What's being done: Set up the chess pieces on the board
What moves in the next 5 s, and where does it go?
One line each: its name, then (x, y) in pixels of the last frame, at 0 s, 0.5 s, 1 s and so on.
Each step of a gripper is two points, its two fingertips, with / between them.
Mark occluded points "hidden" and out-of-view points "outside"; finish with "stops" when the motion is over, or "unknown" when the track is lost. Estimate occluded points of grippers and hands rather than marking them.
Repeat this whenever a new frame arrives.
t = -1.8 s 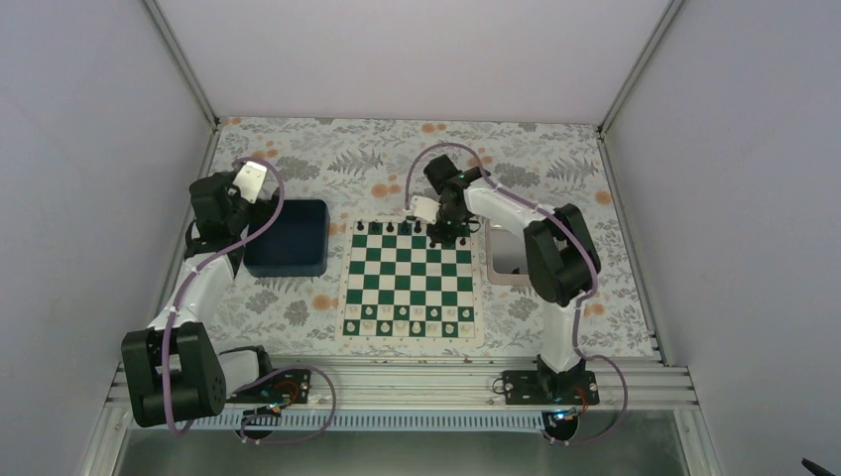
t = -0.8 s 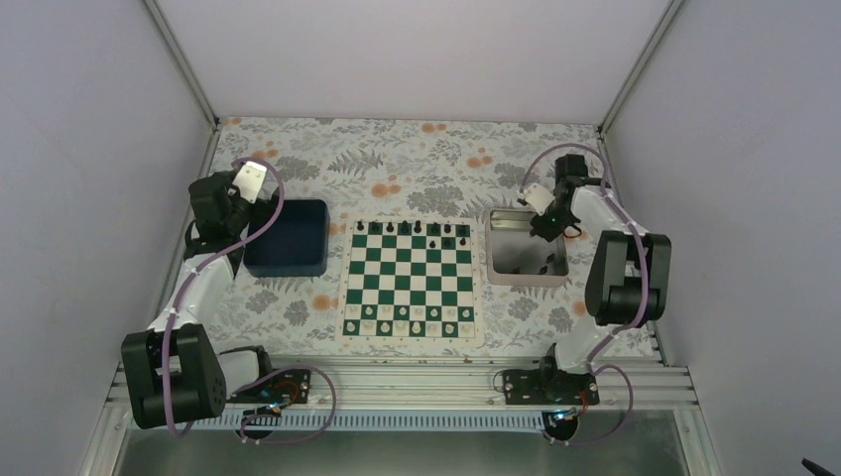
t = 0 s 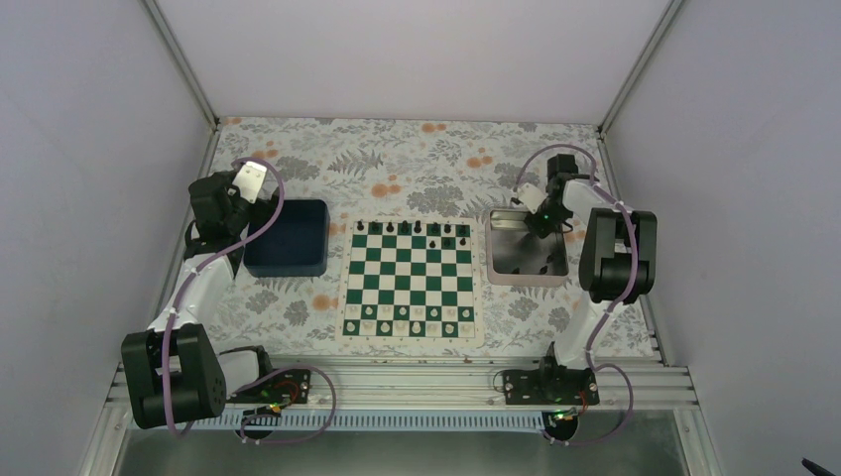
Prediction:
black chess pawn: (532, 233) hidden hidden hidden hidden hidden hidden hidden (418, 243) stops
robot's right gripper: (533, 230)/(536, 227) (522, 217)/(523, 216) (432, 218)/(433, 216) (417, 244)/(418, 242) (414, 242)/(415, 241) (416, 242)/(416, 241) (417, 240)/(417, 238) (415, 242)/(417, 236) (422, 224)/(424, 214) (539, 221)/(549, 211) (544, 231)/(554, 221)

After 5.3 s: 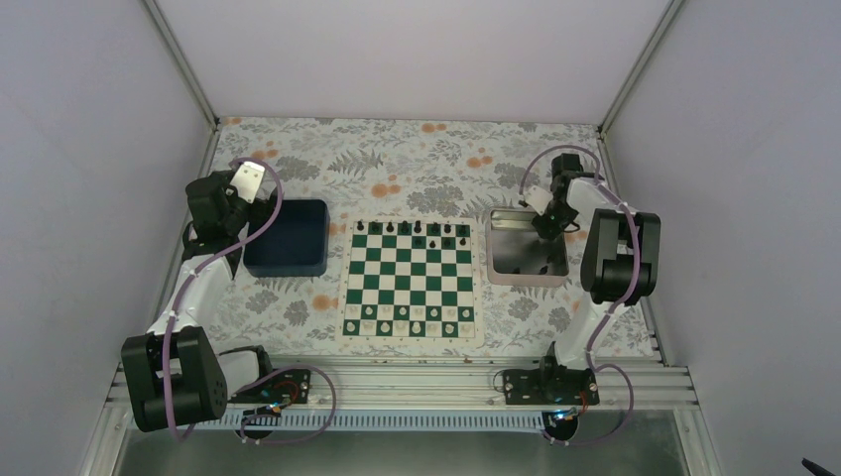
robot's right gripper: (543, 235)/(551, 227) (545, 235)/(547, 234) (461, 186)/(462, 185) (410, 233)/(410, 232) (404, 240)/(404, 238) (404, 242)/(405, 240) (403, 245)/(406, 236) (454, 203)/(462, 188) (541, 258)/(552, 245) (549, 257)/(557, 243) (552, 260)/(557, 248)

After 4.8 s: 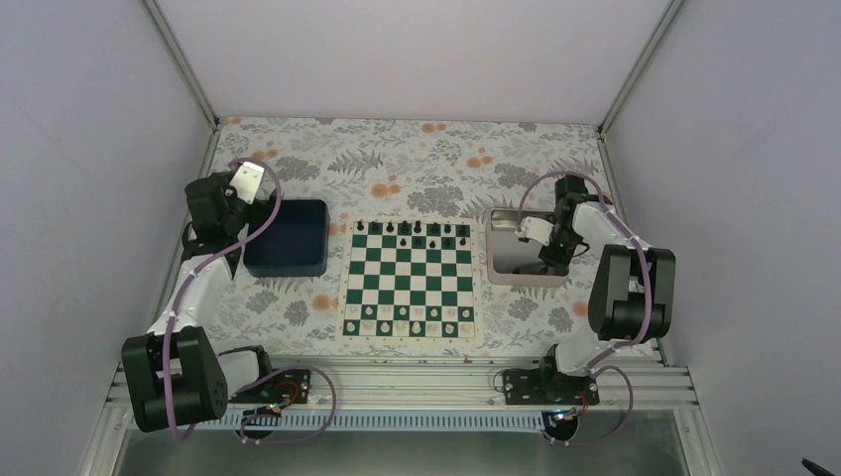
robot's right gripper: (551, 263)/(556, 250) (553, 261)/(557, 249) (555, 255)/(556, 251) (540, 232)/(541, 230) (437, 215)/(437, 213) (394, 233)/(394, 230) (391, 235)/(391, 232) (390, 237)/(389, 234) (390, 240)/(390, 237) (390, 243)/(388, 236) (392, 229)/(391, 215)

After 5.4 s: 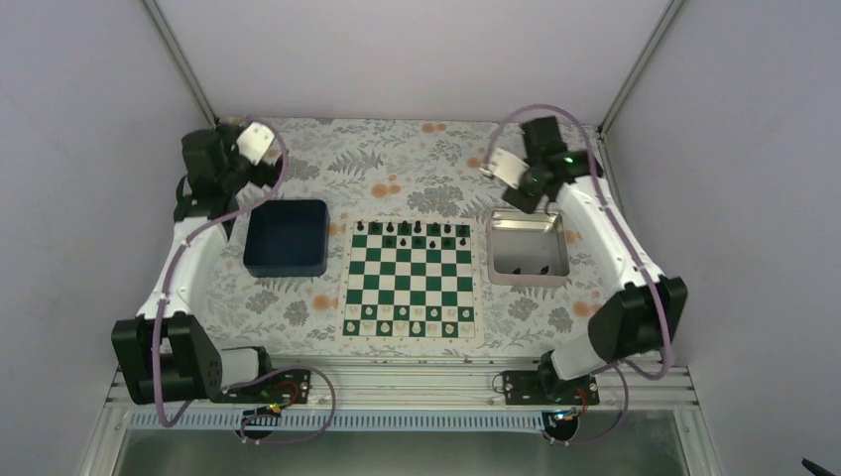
black chess pawn: (544, 270) (544, 270) (544, 270) (544, 269) (544, 266) (544, 264) (546, 262) (553, 257) (559, 251) (564, 245) (566, 238)
black chess pawn: (516, 271) (516, 271) (516, 271) (517, 270) (517, 268) (518, 267) (521, 267) (531, 266) (541, 266) (551, 264) (560, 260)
robot's left gripper: (247, 125)/(286, 152) (371, 97)/(396, 136) (479, 119)/(488, 144) (496, 157)/(503, 187) (507, 174)/(510, 210) (494, 170)/(500, 205) (490, 162)/(496, 197) (488, 167)/(492, 202) (490, 173)/(493, 208) (494, 188)/(493, 224) (503, 198)/(499, 234)
robot's right gripper: (510, 199)/(520, 181) (572, 246)/(573, 245) (560, 290)/(562, 289) (559, 287)/(561, 285) (554, 284)/(557, 282) (554, 283)/(558, 281) (554, 283)/(558, 281) (556, 280)/(559, 277) (562, 273)/(566, 271) (582, 254)/(586, 253) (589, 246)/(592, 244)

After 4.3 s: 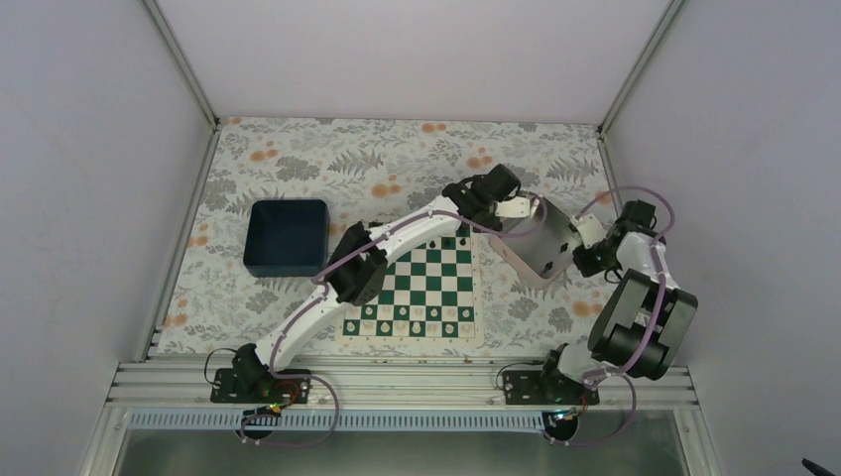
black chess pawn: (564, 247) (565, 240) (566, 237) (566, 237) (566, 237) (566, 237) (566, 237) (566, 237) (561, 232) (555, 226) (542, 220)
black chess pawn: (548, 266) (557, 261) (562, 259) (562, 259) (562, 259) (562, 259) (562, 259) (562, 259) (564, 257) (565, 250) (556, 241)
robot's left gripper: (494, 185)/(493, 220) (498, 194)/(495, 230) (514, 209)/(508, 245) (514, 214)/(508, 250) (501, 193)/(500, 198) (502, 226)/(502, 226) (507, 241)/(507, 241) (499, 233)/(499, 233) (506, 248)/(506, 248) (511, 271)/(511, 271) (514, 283)/(514, 283)
robot's right gripper: (577, 260)/(581, 259) (587, 248)/(590, 247) (590, 239)/(593, 238) (590, 236)/(594, 235) (590, 236)/(594, 235) (590, 235)/(593, 235) (591, 232)/(594, 231) (590, 232)/(593, 231) (586, 225)/(589, 224) (576, 215)/(579, 214) (562, 212)/(565, 211)

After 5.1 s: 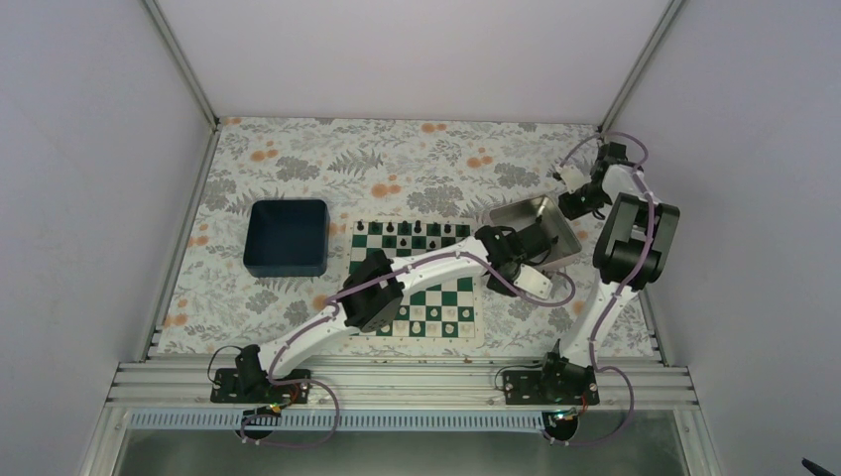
robot's left gripper: (515, 283)/(515, 283) (521, 283)/(521, 283) (541, 235)/(534, 255) (442, 133)/(449, 179) (316, 93)/(347, 131) (274, 99)/(311, 131) (266, 106)/(304, 137) (264, 110)/(302, 140) (242, 115)/(283, 142) (216, 130)/(260, 152) (214, 141)/(258, 162)
robot's right gripper: (559, 212)/(562, 211) (554, 210)/(558, 208) (565, 190)/(575, 185) (539, 207)/(549, 201) (525, 219)/(534, 213) (528, 213)/(537, 207) (528, 214)/(536, 209) (530, 213)/(532, 212) (488, 181)/(489, 180) (391, 200)/(392, 199) (375, 232)/(375, 230)

